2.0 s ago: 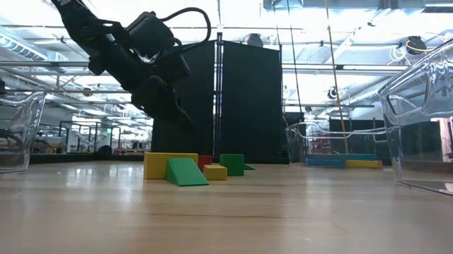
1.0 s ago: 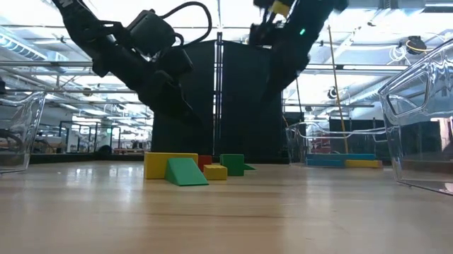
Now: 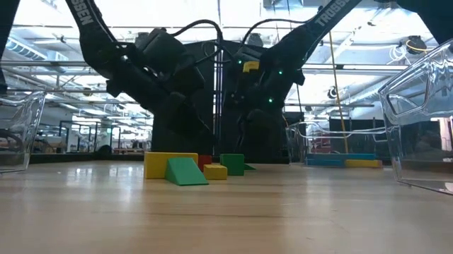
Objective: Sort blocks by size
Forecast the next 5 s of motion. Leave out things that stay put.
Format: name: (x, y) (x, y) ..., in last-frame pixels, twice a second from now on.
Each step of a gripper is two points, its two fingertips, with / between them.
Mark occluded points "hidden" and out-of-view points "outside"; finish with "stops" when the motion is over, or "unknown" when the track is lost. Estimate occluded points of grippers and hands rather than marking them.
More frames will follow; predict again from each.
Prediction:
green wedge block: (242, 167) (242, 167) (242, 167) (246, 163) (255, 136) (283, 95) (330, 62) (378, 45) (426, 29) hidden hidden
robot's right gripper: (237, 162)/(234, 160) (234, 167)/(232, 166) (233, 171)/(232, 170) (239, 166)/(239, 167) (254, 140)/(253, 141) (276, 93)/(275, 95) (325, 66)/(321, 69) (377, 44)/(368, 51) (438, 19)/(422, 33) outside outside

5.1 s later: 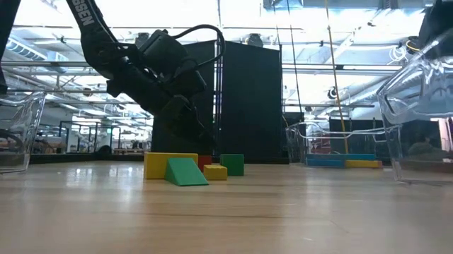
green wedge block: (185, 173) (185, 173) (185, 173) (185, 173) (185, 173) (185, 173) (185, 173) (185, 173) (190, 173) (225, 172) (251, 173)
flat yellow block: (215, 172) (215, 172) (215, 172) (215, 172) (215, 172) (215, 172) (215, 172) (215, 172) (209, 172) (234, 170) (239, 170)
green arch block: (232, 164) (232, 164) (232, 164) (232, 164) (232, 164) (232, 164) (232, 164) (232, 164) (236, 164) (247, 164) (247, 164)
robot's left gripper: (216, 144)/(216, 145) (216, 145)/(216, 145) (206, 132)/(206, 132) (176, 144)/(165, 147) (164, 144)/(143, 145) (154, 148)/(132, 149) (148, 153)/(127, 156) (150, 152)/(130, 155) (151, 151)/(132, 155) (154, 150)/(137, 154) (156, 149)/(140, 153)
robot's right gripper: outside outside outside (321, 54)/(324, 64) (227, 69)/(234, 82) (173, 108)/(186, 116) (175, 141)/(194, 149) (167, 141)/(208, 159) (183, 184)/(223, 186) (234, 156)/(260, 145) (262, 162)/(282, 148)

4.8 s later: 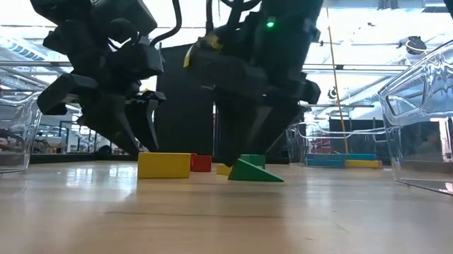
green wedge block: (251, 173) (251, 173) (251, 173) (251, 173) (251, 173) (251, 173) (251, 173) (246, 172) (285, 81) hidden hidden
robot's left gripper: (155, 150)/(138, 154) (156, 149)/(140, 152) (157, 149)/(141, 153) (158, 148)/(142, 152) (162, 146)/(147, 150) (164, 145)/(149, 149) (163, 145)/(149, 149) (163, 146)/(149, 149) (163, 146)/(149, 149) (166, 143)/(152, 146) (168, 142)/(154, 145)
robot's right gripper: (233, 159)/(261, 151) (269, 161)/(280, 143) (260, 87)/(273, 86) (258, 88)/(271, 98) (265, 154)/(274, 155) (259, 162)/(268, 163) (251, 187)/(260, 181) (251, 175)/(255, 174) (291, 82)/(293, 89) (427, 47)/(426, 58) outside

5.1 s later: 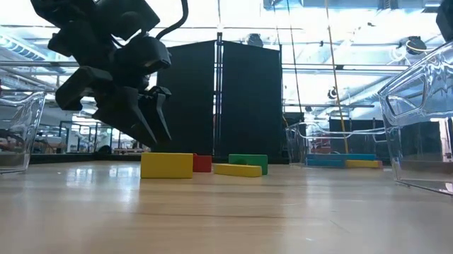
robot's left gripper: (168, 142)/(155, 145) (170, 140)/(157, 143) (170, 140)/(156, 143) (170, 141)/(160, 147) (179, 141)/(171, 145) (188, 159)/(181, 165) (187, 162)/(184, 165) (187, 162)/(185, 165) (189, 159)/(185, 163) (187, 141)/(182, 146) (183, 134)/(176, 137)
robot's right gripper: outside outside outside (372, 16)/(367, 34) (307, 54)/(313, 60) (295, 48)/(302, 55) (284, 51)/(293, 58) (250, 121)/(261, 120) (234, 141)/(252, 143) (243, 156)/(265, 155) (242, 166)/(259, 164)

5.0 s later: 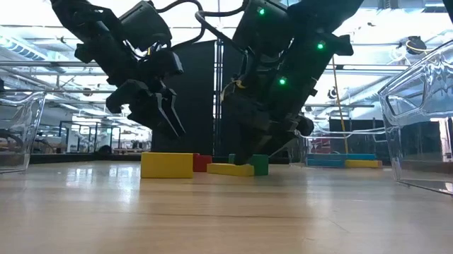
green arch block: (248, 164) (247, 148) (217, 119) (191, 92) (181, 70) (180, 62) (182, 59) (134, 49) (69, 57) hidden hidden
robot's left gripper: (183, 134)/(176, 137) (191, 126)/(185, 128) (199, 110)/(184, 114) (199, 96)/(178, 105) (198, 71)/(180, 90) (191, 60)/(176, 73) (188, 66)/(178, 76) (141, 51)/(132, 51) (63, 61)/(53, 53) outside outside
robot's right gripper: (242, 166)/(259, 164) (246, 146)/(254, 146) (215, 117)/(223, 122) (190, 80)/(196, 93) (183, 58)/(188, 76) (182, 52)/(186, 71) (182, 61)/(189, 78) (233, 49)/(241, 58) (223, 104)/(229, 106) (217, 127)/(221, 124) (207, 122)/(208, 119)

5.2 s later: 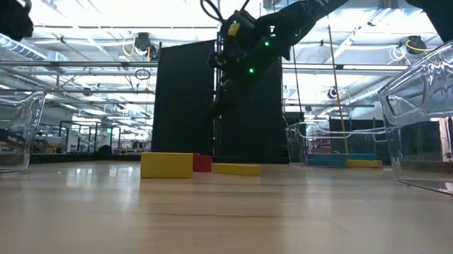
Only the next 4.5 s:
red arch block: (182, 162) (182, 162) (182, 162) (182, 162) (182, 162) (182, 162) (181, 162) (167, 150) (148, 124) (136, 100)
robot's left gripper: outside outside outside (54, 57)/(22, 45) (82, 57)/(66, 53) (84, 58)/(69, 53) (97, 52)/(88, 47) (108, 63)/(93, 64) (121, 79)/(98, 90) (140, 86)/(120, 104)
robot's right gripper: (207, 116)/(208, 113) (216, 125)/(214, 124) (197, 136)/(203, 139) (188, 141)/(198, 143) (189, 153)/(196, 153) (190, 158)/(193, 158) (187, 156)/(187, 156) (180, 154)/(181, 154) (156, 127)/(157, 128) (149, 113)/(150, 114)

